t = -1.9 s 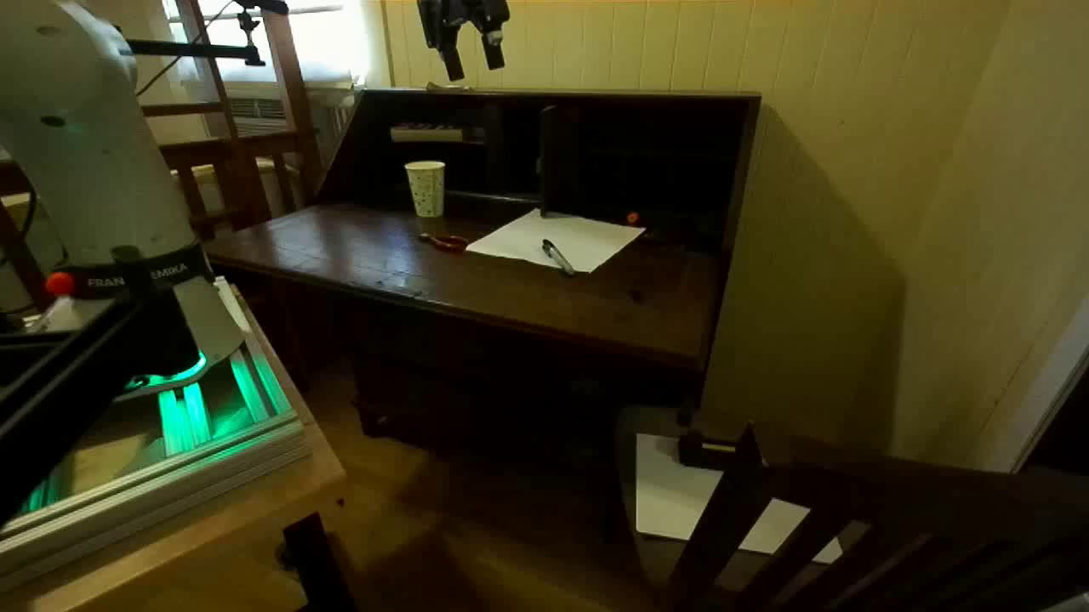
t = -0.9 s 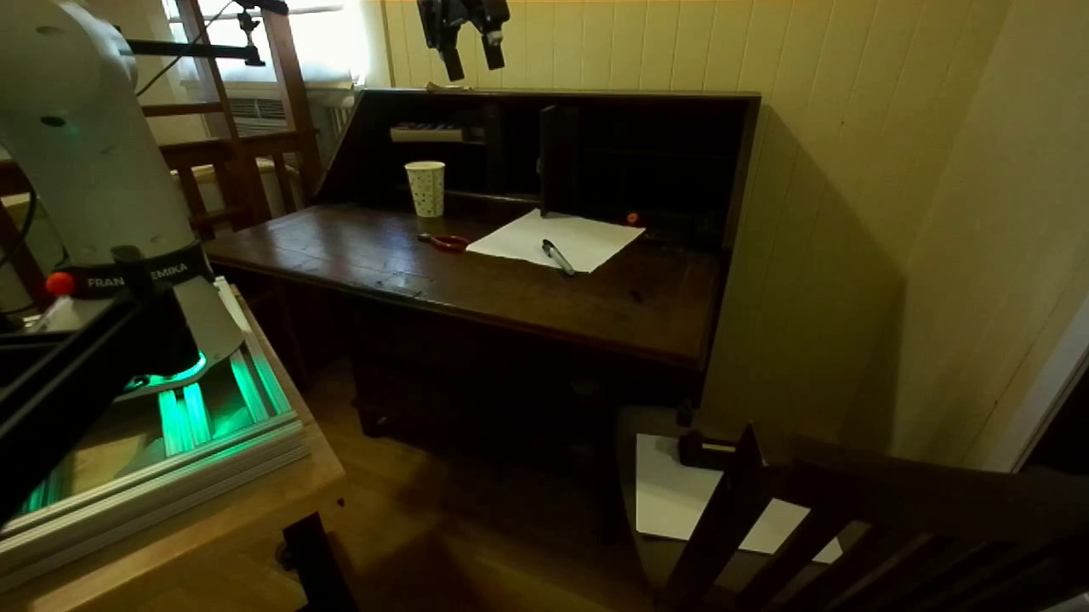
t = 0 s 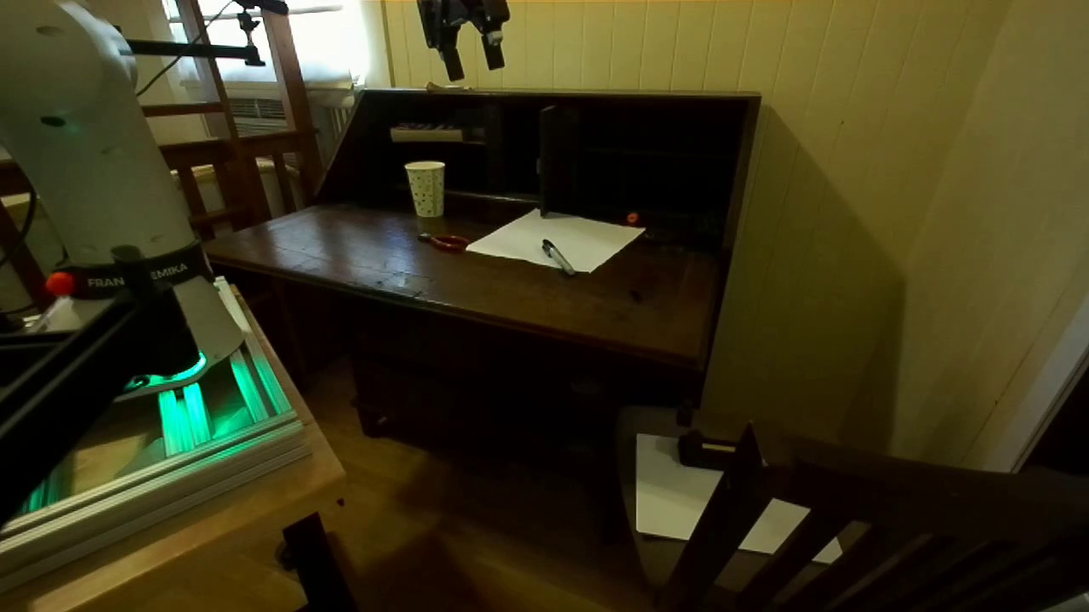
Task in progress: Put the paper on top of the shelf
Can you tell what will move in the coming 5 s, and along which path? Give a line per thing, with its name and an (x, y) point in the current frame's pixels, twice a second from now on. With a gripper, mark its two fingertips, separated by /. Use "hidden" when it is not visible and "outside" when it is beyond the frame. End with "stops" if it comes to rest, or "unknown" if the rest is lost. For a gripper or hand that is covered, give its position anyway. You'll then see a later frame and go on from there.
gripper: (498, 68)/(462, 79) (498, 68)/(462, 79) (498, 68)/(462, 79) (511, 73)/(472, 81) (524, 110)/(478, 109) (539, 159)/(495, 158) (536, 188)/(493, 185) (521, 198)/(480, 193) (530, 214)/(492, 211) (522, 223)/(484, 218) (523, 238)/(485, 235)

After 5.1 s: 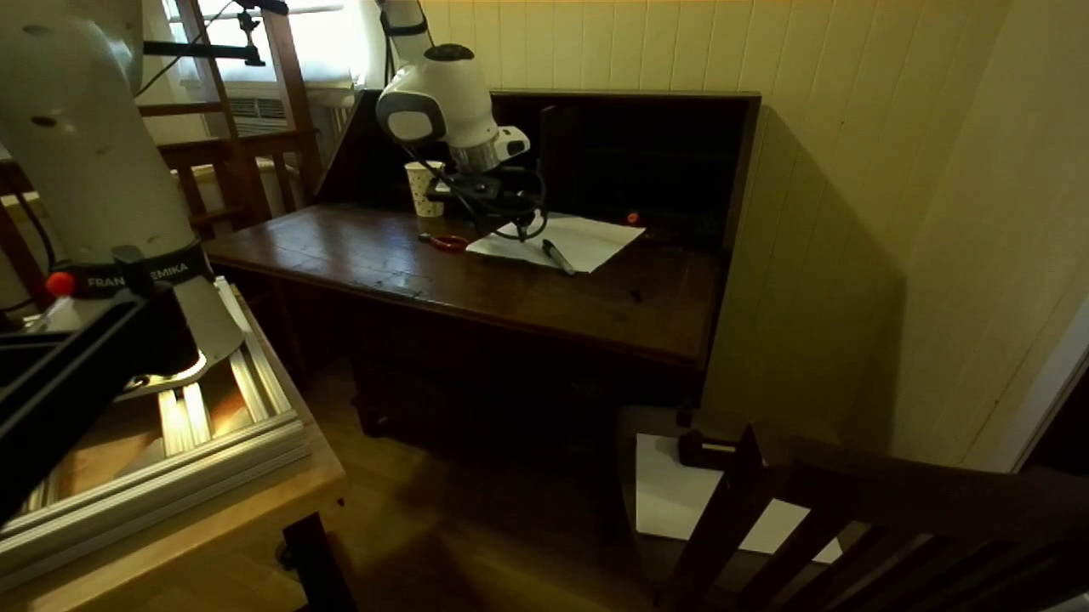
white sheet of paper: (556, 240) (559, 239) (556, 239) (546, 243) (536, 247) (514, 228) (499, 185) (515, 109) (529, 42) hidden hidden
gray marker with black cap: (558, 257) (558, 256) (552, 257) (536, 261) (521, 265) (496, 262) (505, 262) stops
gripper: (522, 239)/(485, 236) (521, 240)/(493, 238) (524, 238)/(494, 236) (505, 246)/(485, 243) (488, 246)/(474, 243) (481, 212)/(479, 212) (477, 148)/(475, 147) (475, 67)/(473, 67) outside outside outside

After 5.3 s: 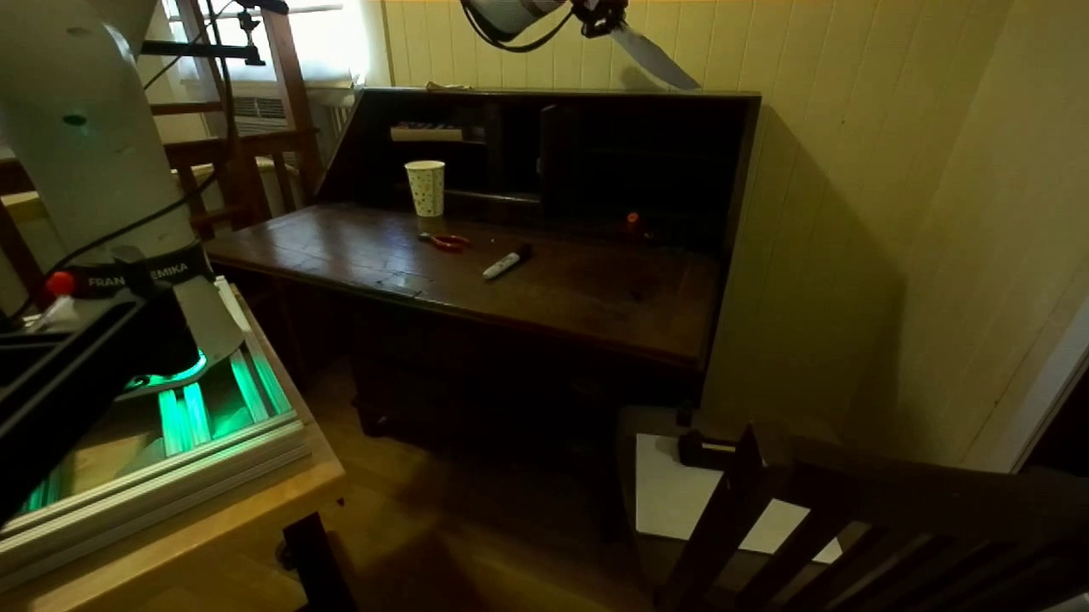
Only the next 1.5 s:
white sheet of paper: (648, 54) (638, 79) (642, 90) (642, 90)
gripper: (624, 30)/(624, 31) (623, 62)/(615, 74) (597, 13)/(569, 35) outside

